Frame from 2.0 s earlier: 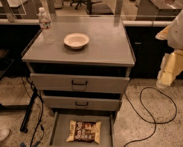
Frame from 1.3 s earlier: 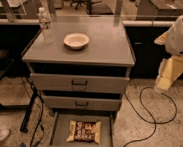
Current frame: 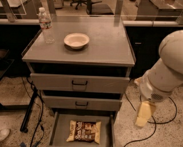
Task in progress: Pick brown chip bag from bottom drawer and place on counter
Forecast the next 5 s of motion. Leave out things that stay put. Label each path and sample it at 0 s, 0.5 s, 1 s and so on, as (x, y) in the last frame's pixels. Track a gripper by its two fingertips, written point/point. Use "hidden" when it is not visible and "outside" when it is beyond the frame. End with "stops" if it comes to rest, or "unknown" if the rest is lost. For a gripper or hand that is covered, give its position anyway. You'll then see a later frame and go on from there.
robot gripper with yellow fingers: (138, 127)/(135, 81) (124, 136)/(121, 93) (118, 139)/(116, 99) (115, 140)/(116, 103) (113, 140)/(116, 106) (111, 142)/(114, 109) (109, 146)/(112, 115) (106, 146)/(110, 119) (105, 146)/(108, 120) (103, 146)/(105, 120) (101, 146)/(103, 119)

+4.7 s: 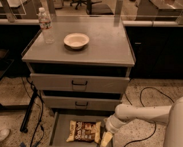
robot gripper with yellow fingers: (102, 146)/(104, 120) (100, 146)/(102, 119) (98, 145)/(100, 119) (94, 144)/(96, 119) (92, 143)/(95, 119) (91, 146)/(93, 123) (90, 146)/(91, 123) (89, 144)/(90, 121) (88, 142)/(89, 120) (88, 142)/(89, 121) (89, 141)/(90, 122)

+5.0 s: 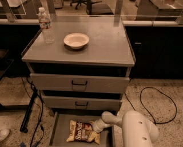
brown chip bag: (84, 132) (84, 132) (83, 133) (83, 133) (83, 133) (88, 129) (89, 128) (89, 129) (92, 129) (95, 128) (101, 128)
robot gripper with yellow fingers: (89, 141)/(90, 122) (88, 139)/(89, 125) (86, 136)/(87, 128) (86, 136)/(87, 128) (86, 136)/(87, 128) (90, 130)/(91, 125) (91, 129)/(92, 125) (93, 131)/(93, 126) (96, 131)/(96, 126) (98, 130)/(99, 126) (104, 130)/(104, 126)

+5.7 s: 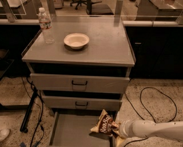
brown chip bag: (110, 127) (110, 128) (110, 129) (108, 129) (106, 126) (105, 122) (104, 122) (103, 116) (102, 110) (101, 108) (99, 104)
robot gripper with yellow fingers: (113, 130)/(113, 126) (113, 131)/(114, 127) (114, 132)/(114, 128) (112, 133)/(112, 129) (111, 131)/(111, 126) (110, 127)/(110, 122) (109, 126)/(110, 121) (108, 120)/(109, 116) (108, 115)/(108, 110) (107, 113)/(108, 108) (106, 109)/(107, 105)

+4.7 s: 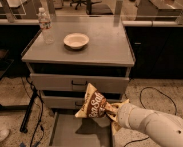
brown chip bag: (100, 107) (99, 101) (98, 94) (98, 90) (100, 81) (102, 70) (104, 64) (104, 56) (104, 48) (103, 45) (103, 38)
robot gripper with yellow fingers: (106, 112)/(107, 107) (106, 107)/(106, 102) (105, 100)/(106, 95) (104, 95)/(105, 90) (106, 87)/(107, 82) (108, 76)/(109, 71) (110, 70)/(111, 65) (110, 62)/(111, 56) (109, 52)/(110, 47) (109, 49)/(109, 44) (110, 42)/(110, 36)

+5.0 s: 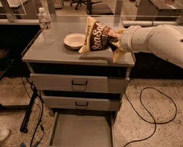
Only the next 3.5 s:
robot gripper with yellow fingers: (110, 42)/(110, 36) (111, 40)/(112, 35) (111, 41)/(111, 36) (110, 43)/(110, 37) (109, 44)/(110, 38) (109, 44)/(110, 38) (108, 44)/(110, 38) (106, 51)/(112, 34)

